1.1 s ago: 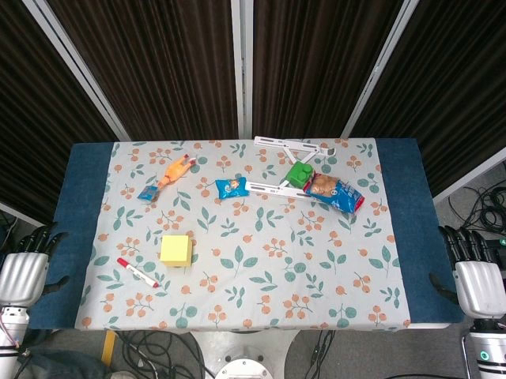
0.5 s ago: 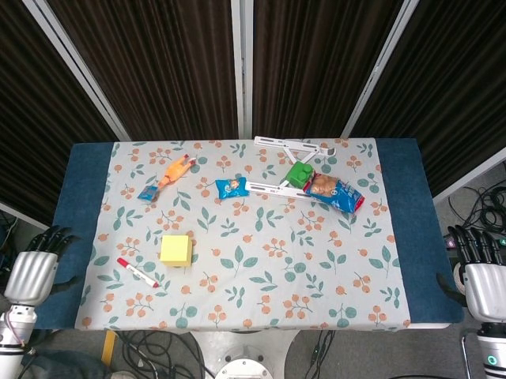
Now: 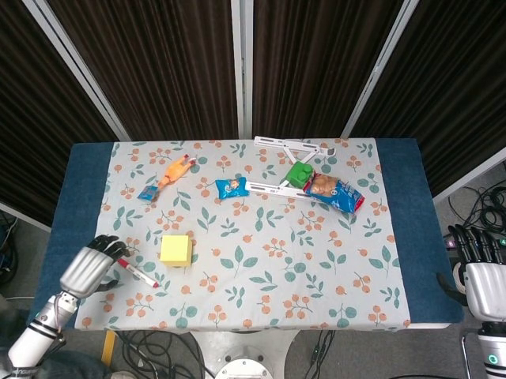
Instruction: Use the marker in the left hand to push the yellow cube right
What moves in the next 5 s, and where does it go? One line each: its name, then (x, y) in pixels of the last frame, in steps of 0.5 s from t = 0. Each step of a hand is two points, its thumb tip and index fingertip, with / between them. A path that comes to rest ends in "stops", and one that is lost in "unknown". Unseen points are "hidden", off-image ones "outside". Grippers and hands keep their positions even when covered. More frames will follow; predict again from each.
white marker with red cap: (138, 272) (138, 272) (138, 272) (138, 272) (135, 270) (131, 264) (131, 256) (154, 254) (172, 249) (197, 244) (221, 239)
yellow cube: (176, 250) (176, 250) (176, 250) (176, 250) (176, 250) (176, 250) (178, 250) (189, 249) (207, 246) (232, 241) (257, 235)
left hand: (118, 281)/(128, 250) (128, 284)/(141, 260) (133, 280)/(143, 262) (134, 277)/(141, 264) (132, 274)/(136, 263) (128, 269)/(129, 258) (128, 262)/(129, 251) (150, 259)/(152, 248) (169, 253)/(172, 243) (193, 249)/(196, 239) (217, 243)/(221, 233)
right hand: (437, 273)/(449, 226) (437, 273)/(448, 225) (438, 273)/(450, 226) (438, 272)/(451, 226) (439, 272)/(452, 226) (440, 272)/(453, 226) (441, 273)/(453, 226) (442, 273)/(455, 227) (444, 274)/(457, 227) stops

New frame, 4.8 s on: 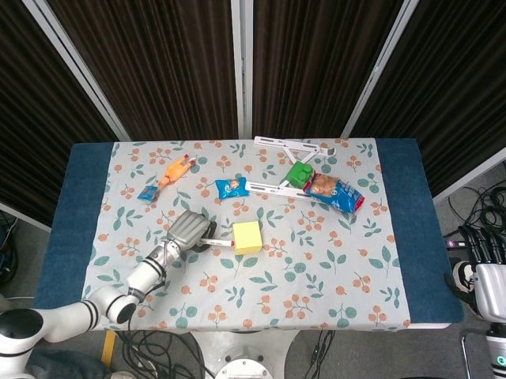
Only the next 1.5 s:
white marker with red cap: (212, 242) (235, 235) (232, 228) (181, 235)
yellow cube: (247, 238) (270, 231) (274, 229) (274, 229)
left hand: (208, 246)/(211, 235) (232, 239)/(236, 229) (229, 232)/(232, 222) (176, 238)/(184, 222)

